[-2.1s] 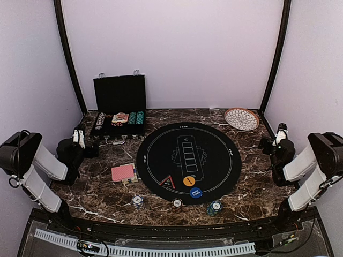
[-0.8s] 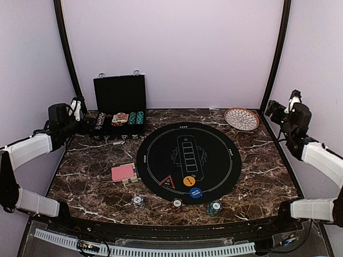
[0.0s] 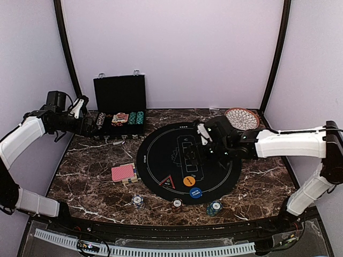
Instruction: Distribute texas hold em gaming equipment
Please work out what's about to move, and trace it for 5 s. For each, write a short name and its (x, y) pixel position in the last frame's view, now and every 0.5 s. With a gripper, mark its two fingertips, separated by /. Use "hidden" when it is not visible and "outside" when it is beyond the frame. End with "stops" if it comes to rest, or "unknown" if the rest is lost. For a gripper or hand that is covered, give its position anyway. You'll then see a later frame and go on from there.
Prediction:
red and black triangular marker: (168, 182) (168, 182) (168, 182) (166, 180) (160, 173) (150, 161) (145, 158) stops
robot's right gripper: (185, 154)/(202, 149) (165, 185)/(177, 176) (166, 188)/(176, 179) (169, 189)/(177, 182) (164, 179)/(168, 175) (151, 166)/(155, 163) (146, 164)/(157, 158) (172, 163)/(187, 157) (184, 185)/(198, 179) (185, 185)/(197, 181) (187, 179)/(197, 176)

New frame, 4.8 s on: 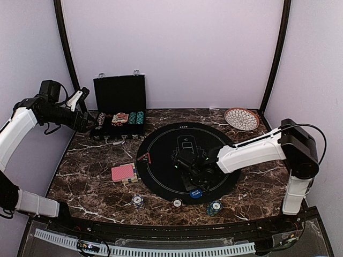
orange big blind button: hidden hidden hidden (188, 138) hidden hidden hidden hidden (184, 132) stops
robot's right gripper: (186, 183)/(197, 179) (188, 167)/(196, 164) (187, 148)/(194, 146) (182, 135)/(189, 134) (183, 135)/(194, 133) (187, 142)/(194, 140) (185, 137)/(191, 136) (182, 138)/(191, 136) (187, 175)/(200, 168) (187, 193)/(200, 183) (190, 193)/(201, 186)

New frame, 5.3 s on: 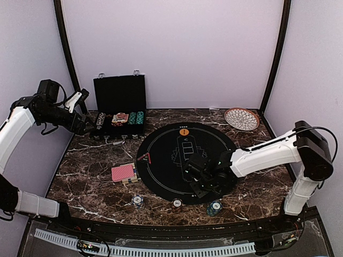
robot's left gripper: (83, 120)/(96, 127) (83, 120)/(96, 127) (83, 121)/(96, 128) (84, 126)/(96, 134) stops
robot's right gripper: (194, 190)/(203, 185) (208, 183)/(215, 179) (212, 178)/(225, 172) (205, 197)/(223, 186) (209, 206)/(223, 197) (206, 206)/(221, 198) (207, 210)/(221, 202) (210, 209)/(219, 203) (209, 206)/(218, 200) (195, 157)/(205, 154) (194, 135)/(202, 134)

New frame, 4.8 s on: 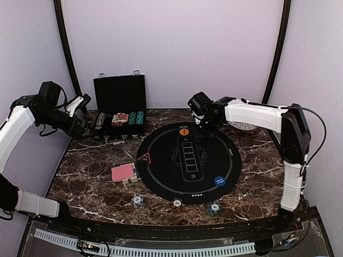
robot's right gripper: (194, 138)/(202, 136) (193, 135)/(200, 134) (191, 135)/(201, 134) (191, 128)/(204, 125) (202, 181)/(222, 173) (204, 208)/(224, 198) (204, 212)/(221, 203) (206, 211)/(219, 205) (208, 210)/(218, 206) stops

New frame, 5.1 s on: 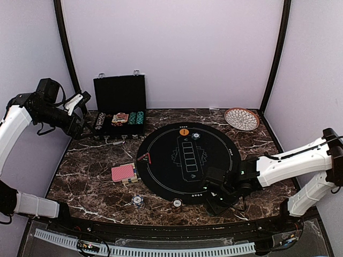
robot's right gripper: (208, 210)/(217, 206) (208, 210)/(217, 206) (202, 198)/(211, 193) (165, 165)/(174, 161) (155, 168)/(162, 165) (153, 167)/(164, 161) (169, 164)/(186, 156) (203, 203)/(222, 194) (202, 213)/(219, 204) (203, 211)/(214, 205) (204, 212)/(215, 206)

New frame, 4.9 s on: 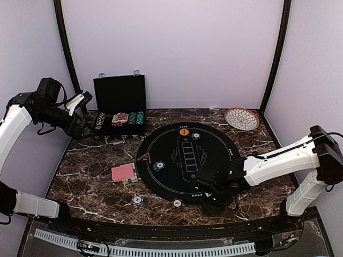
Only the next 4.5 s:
robot's right gripper: (203, 212)/(215, 206) (206, 211)/(214, 206) (206, 188)/(216, 184) (222, 163)/(230, 161) (224, 171)/(233, 169) (217, 163)/(232, 160) (174, 179)/(192, 168) (169, 206)/(186, 192) (169, 210)/(183, 197) (169, 207)/(179, 197)

